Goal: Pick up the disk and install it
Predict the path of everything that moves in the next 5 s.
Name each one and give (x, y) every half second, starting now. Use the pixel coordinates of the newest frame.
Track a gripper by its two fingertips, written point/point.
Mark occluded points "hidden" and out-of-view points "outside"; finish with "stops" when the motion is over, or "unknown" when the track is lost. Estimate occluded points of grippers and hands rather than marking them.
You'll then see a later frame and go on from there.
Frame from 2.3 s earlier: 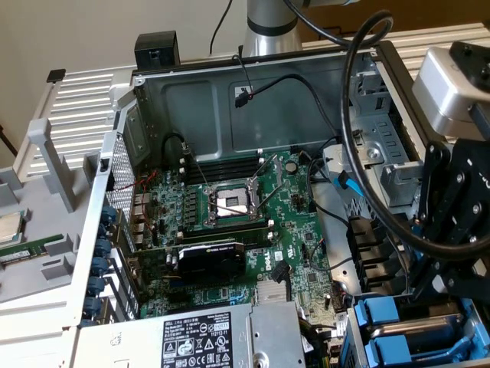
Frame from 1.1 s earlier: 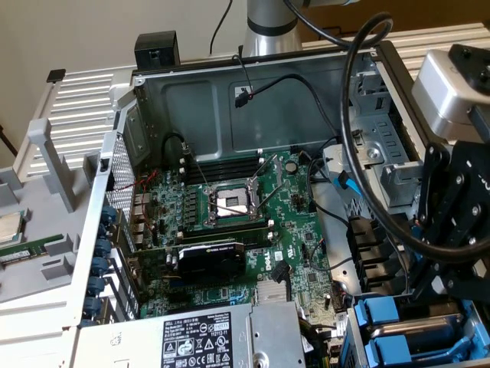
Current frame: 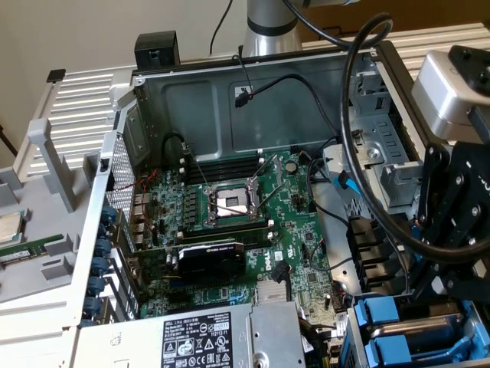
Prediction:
black robot gripper: (416, 286)/(422, 301) (416, 284)/(423, 304) (416, 275)/(428, 306) (416, 271)/(430, 305) (417, 268)/(431, 303) (419, 264)/(433, 298) (421, 258)/(436, 293) (426, 249)/(441, 284) (432, 239)/(446, 275) (435, 228)/(450, 265) (438, 219)/(454, 255)

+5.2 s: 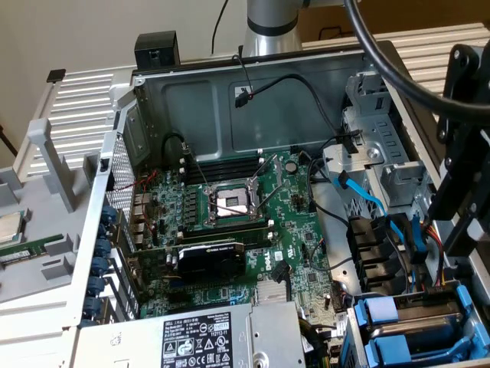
black robot gripper: (439, 215)/(456, 251) (441, 214)/(457, 250) (441, 212)/(457, 248) (440, 210)/(456, 246) (439, 209)/(455, 245) (437, 207)/(452, 243) (434, 205)/(449, 241) (433, 208)/(448, 244) (434, 209)/(449, 245) (434, 210)/(449, 246) (432, 216)/(446, 252)

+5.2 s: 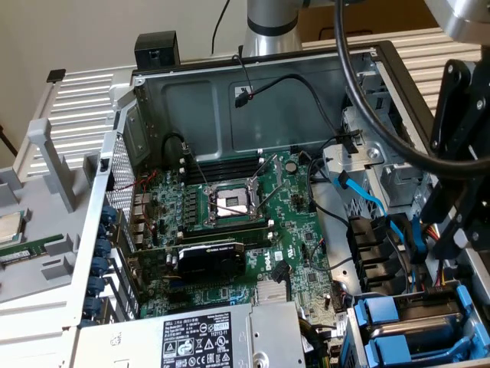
black robot gripper: (431, 219)/(444, 255) (428, 223)/(441, 258) (427, 225)/(439, 260) (426, 227)/(436, 262) (424, 229)/(433, 263) (422, 230)/(431, 264) (420, 232)/(428, 266) (419, 233)/(427, 267) (419, 235)/(426, 269) stops

